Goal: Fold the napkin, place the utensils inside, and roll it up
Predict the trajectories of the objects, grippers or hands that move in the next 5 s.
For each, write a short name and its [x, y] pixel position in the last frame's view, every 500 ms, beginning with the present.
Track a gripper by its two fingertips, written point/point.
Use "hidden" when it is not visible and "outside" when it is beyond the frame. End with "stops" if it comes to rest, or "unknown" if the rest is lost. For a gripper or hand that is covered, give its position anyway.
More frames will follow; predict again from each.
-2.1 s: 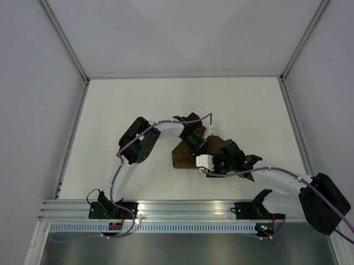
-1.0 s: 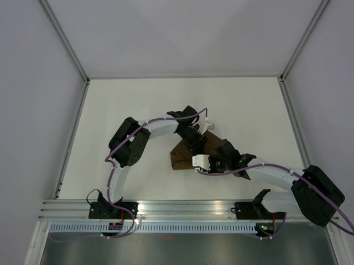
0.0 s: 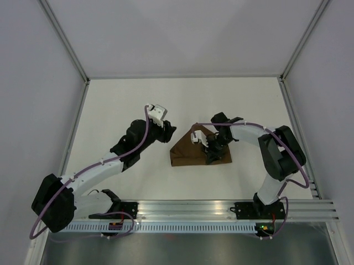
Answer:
robot's left gripper: [167, 122]/[176, 127] [187, 147]/[194, 156] [203, 160]/[204, 170] [202, 153]/[204, 163] [203, 159]/[203, 159] [204, 157]/[204, 157] [203, 160]/[203, 160] [202, 165]/[202, 165] [201, 165]/[202, 166] [194, 149]/[195, 150] [171, 126]/[175, 129]
robot's right gripper: [207, 162]/[206, 161] [207, 161]/[206, 160] [207, 161]/[206, 160] [207, 161]/[207, 160] [207, 160]/[207, 159] [211, 135]/[214, 130] [217, 145]/[221, 136] [207, 168]/[208, 158] [207, 165]/[207, 165] [206, 163]/[206, 162] [207, 162]/[207, 161]

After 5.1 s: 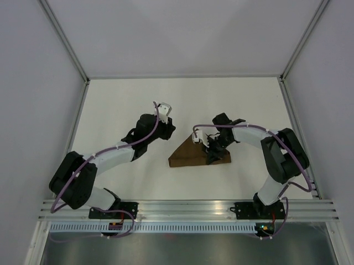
robot's left gripper: [171, 125]/[175, 128] [187, 139]/[194, 149] [200, 155]/[203, 166] [202, 159]/[203, 162] [203, 158]/[203, 160] [204, 155]/[205, 157] [204, 156]/[205, 157] [204, 158]/[205, 159] [200, 155]/[203, 159] [178, 137]/[184, 140] [180, 127]/[191, 138]
robot's right gripper: [207, 162]/[207, 161] [207, 161]/[207, 160] [207, 161]/[207, 160] [207, 161]/[207, 160] [212, 147]/[213, 141] [221, 140]/[225, 132] [211, 164]/[212, 154] [208, 158]/[208, 155] [208, 157]/[209, 155] [210, 154]/[210, 152] [208, 153]/[208, 151]

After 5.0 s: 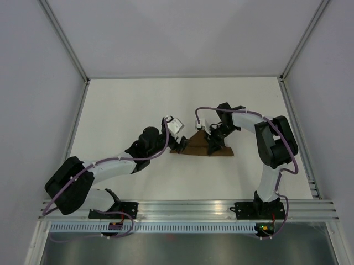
brown napkin: [202, 147] [202, 147] [202, 147] [203, 147] [205, 149] [205, 151] [204, 155] [203, 156] [202, 156] [203, 154] [204, 152]
robot's left gripper: [180, 127]/[191, 138] [200, 141]/[203, 158] [202, 146]/[203, 155] [204, 153]/[204, 153] [207, 154]/[207, 154] [207, 155]/[207, 155] [205, 160]/[205, 160] [205, 161]/[205, 161] [202, 158]/[205, 162] [181, 140]/[191, 147] [173, 120]/[186, 129]
robot's right gripper: [208, 153]/[208, 151] [207, 153]/[207, 152] [207, 153]/[207, 152] [208, 153]/[208, 150] [220, 127]/[225, 121] [221, 143]/[225, 134] [213, 164]/[214, 154] [209, 162]/[209, 158] [209, 161]/[209, 158] [209, 159]/[209, 156] [209, 156]/[208, 154]

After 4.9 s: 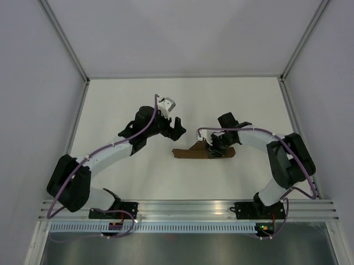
robot's left gripper: [172, 122]/[186, 130] [183, 127]/[195, 141] [192, 142]/[200, 159] [202, 147]/[206, 161] [205, 152]/[205, 155] [207, 153]/[208, 156] [208, 153]/[208, 156] [208, 153]/[209, 155] [209, 156]/[210, 158] [209, 157]/[210, 159] [206, 156]/[209, 160]
robot's right gripper: [209, 157]/[209, 154] [208, 156]/[208, 154] [208, 155]/[208, 153] [208, 155]/[208, 154] [208, 155]/[208, 153] [209, 150]/[211, 145] [223, 127]/[229, 123] [226, 144]/[231, 135] [216, 164]/[217, 153] [213, 159]/[213, 154] [212, 159]/[212, 155]

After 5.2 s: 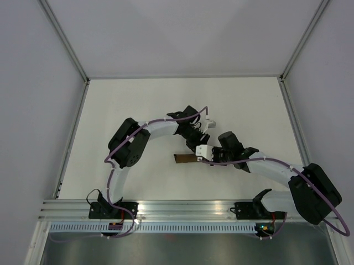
brown napkin: [204, 157] [203, 154] [202, 151] [202, 151] [202, 151] [202, 151] [203, 150] [203, 150] [204, 152] [203, 155] [202, 155]
robot's left gripper: [200, 153]/[204, 157] [173, 130]/[181, 133] [173, 123]/[184, 131] [197, 141]/[203, 152] [200, 148]/[202, 160] [202, 149]/[204, 156] [203, 150]/[204, 153] [203, 150]/[203, 152] [204, 152]/[205, 154] [203, 155]/[204, 156] [202, 156]/[203, 157]
robot's right gripper: [212, 159]/[212, 155] [211, 156]/[211, 153] [210, 152]/[210, 150] [210, 152]/[210, 150] [210, 152]/[210, 150] [209, 152]/[209, 150] [209, 152]/[210, 148] [223, 129]/[227, 125] [216, 152]/[218, 141] [208, 161]/[209, 150] [205, 157]/[205, 153]

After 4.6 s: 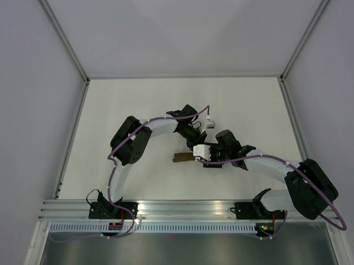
brown napkin: [202, 155] [202, 155] [201, 154] [196, 144] [194, 133] [195, 122] [193, 120] [191, 120] [193, 121] [194, 123] [197, 124]
robot's left gripper: [203, 156]/[203, 157] [202, 155]/[203, 157] [191, 139]/[197, 145] [156, 112]/[170, 113] [158, 113]/[172, 112] [161, 117]/[175, 116] [168, 123]/[182, 123] [169, 124]/[184, 123] stops
robot's right gripper: [208, 162]/[208, 151] [205, 156]/[205, 154] [205, 155]/[205, 152] [199, 147]/[200, 145] [196, 129]/[198, 128] [195, 124]/[197, 123] [193, 122]/[195, 122] [190, 122]/[195, 121] [189, 123]/[195, 122] [193, 125]/[197, 125] [195, 125]/[200, 125]

